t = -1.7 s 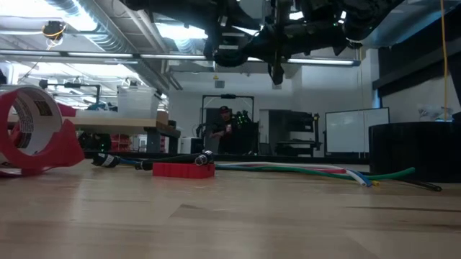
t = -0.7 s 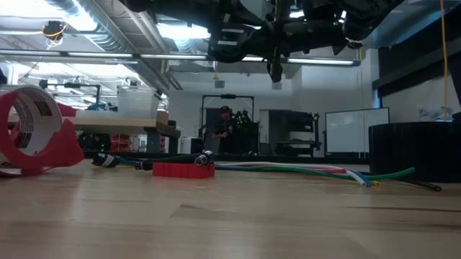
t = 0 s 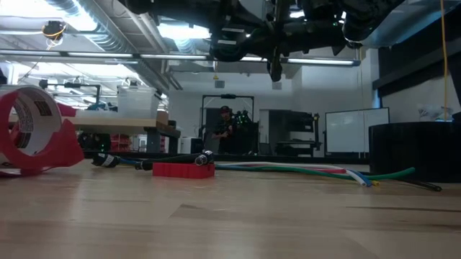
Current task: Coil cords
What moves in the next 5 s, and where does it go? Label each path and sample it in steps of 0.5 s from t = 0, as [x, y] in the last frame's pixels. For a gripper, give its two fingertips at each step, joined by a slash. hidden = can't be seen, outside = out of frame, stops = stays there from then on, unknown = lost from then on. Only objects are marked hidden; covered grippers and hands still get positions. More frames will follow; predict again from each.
black spool wound with green cord: [230, 43] [232, 51] [250, 73] [294, 118] [288, 74] [300, 50] [305, 42] [302, 40] [301, 40] [295, 36] [289, 35]
robot's left gripper: [263, 30]/[265, 26] [263, 30]/[263, 30] [256, 41]/[256, 41] [236, 77]/[237, 74] [246, 64]/[247, 61] [260, 37]/[260, 35] [268, 30]/[271, 29] [270, 36]/[276, 36] [278, 26]/[284, 25] [275, 29]/[281, 28] [278, 29]/[278, 29]
robot's right gripper: [236, 45]/[236, 45] [237, 47]/[237, 47] [243, 67]/[243, 67] [295, 112]/[295, 112] [278, 77]/[278, 77] [301, 53]/[301, 53] [302, 43]/[302, 43] [300, 41]/[300, 41] [299, 41]/[299, 41] [293, 38]/[293, 38] [289, 36]/[289, 36]

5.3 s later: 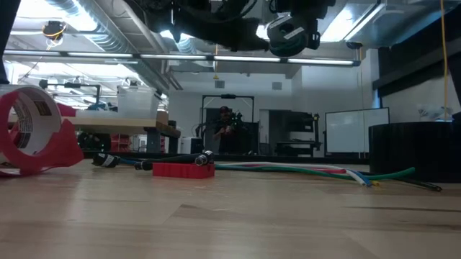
black spool wound with green cord: [287, 36] [273, 50] [260, 45] [255, 47] [255, 56] [245, 62] [235, 67] [243, 73] [251, 80] [255, 79] [254, 74]
robot's left gripper: [273, 44]/[273, 44] [243, 58]/[243, 58] [235, 71]/[235, 71] [227, 68]/[227, 68] [224, 76]/[224, 76] [251, 56]/[251, 56] [253, 57]/[253, 57] [252, 58]/[252, 58] [250, 53]/[250, 53] [244, 63]/[244, 63] [233, 77]/[233, 77]
robot's right gripper: [288, 37]/[288, 37] [278, 47]/[278, 47] [259, 39]/[259, 39] [261, 43]/[261, 43] [260, 45]/[260, 45] [251, 42]/[251, 42] [240, 62]/[240, 62] [246, 69]/[246, 69] [255, 76]/[255, 76] [259, 77]/[259, 77] [256, 70]/[256, 70]

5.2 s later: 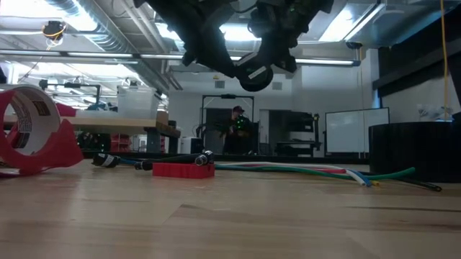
black spool wound with green cord: [254, 72] [245, 76] [226, 101] [227, 105] [227, 109] [228, 114] [232, 119] [230, 135] [226, 139] [226, 140] [228, 145]
robot's left gripper: [234, 75]/[234, 75] [229, 80]/[229, 80] [211, 100]/[211, 100] [213, 113]/[213, 113] [217, 122]/[217, 122] [215, 123]/[215, 123] [219, 118]/[219, 118] [219, 135]/[219, 135] [216, 139]/[216, 139] [211, 142]/[211, 142] [215, 148]/[215, 148]
robot's right gripper: [257, 70]/[257, 70] [248, 73]/[248, 73] [230, 98]/[230, 98] [222, 95]/[222, 95] [223, 108]/[223, 108] [220, 114]/[220, 114] [226, 121]/[226, 121] [225, 132]/[225, 132] [223, 140]/[223, 140] [223, 139]/[223, 139] [224, 143]/[224, 143]

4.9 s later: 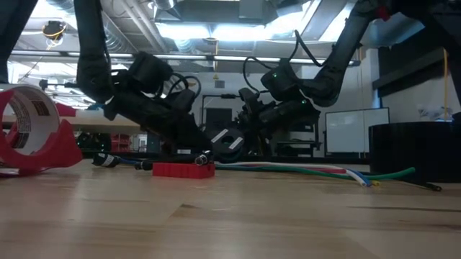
robot's left gripper: [214, 148]/[214, 148] [213, 153]/[213, 153] [211, 157]/[213, 155] [208, 162]/[210, 159] [225, 122]/[225, 122] [195, 63]/[195, 63] [155, 55]/[155, 55] [139, 67]/[139, 67] [126, 107]/[126, 107] [126, 116]/[126, 116] [115, 134]/[115, 133]

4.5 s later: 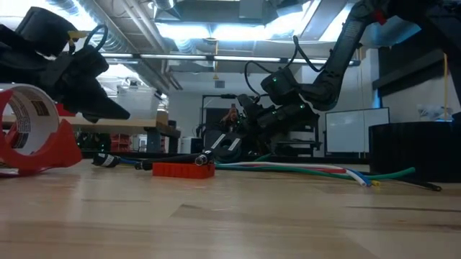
black spool wound with green cord: [227, 147] [227, 147] [227, 147] [227, 147] [227, 147] [226, 147] [228, 150] [232, 157] stops
robot's left gripper: [126, 116]/[126, 116] [115, 134]/[115, 133] [123, 75]/[123, 75] [122, 63]/[122, 63] stops
robot's right gripper: [224, 149]/[224, 150] [224, 149]/[224, 150] [224, 149]/[224, 150] [224, 149]/[224, 150] [224, 149]/[224, 150] [223, 149]/[224, 150] [223, 146]/[228, 154] [231, 121]/[236, 131] [269, 105]/[271, 117] [320, 80]/[316, 95] [345, 86]/[341, 100]

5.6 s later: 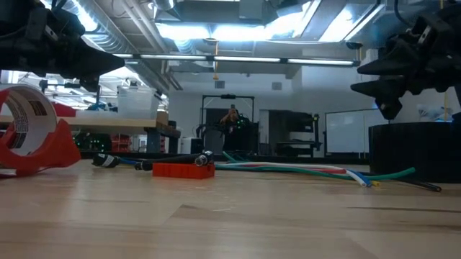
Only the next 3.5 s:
robot's right gripper: [358, 76]/[352, 91] [363, 67]/[357, 83] [359, 67]/[355, 83] stops

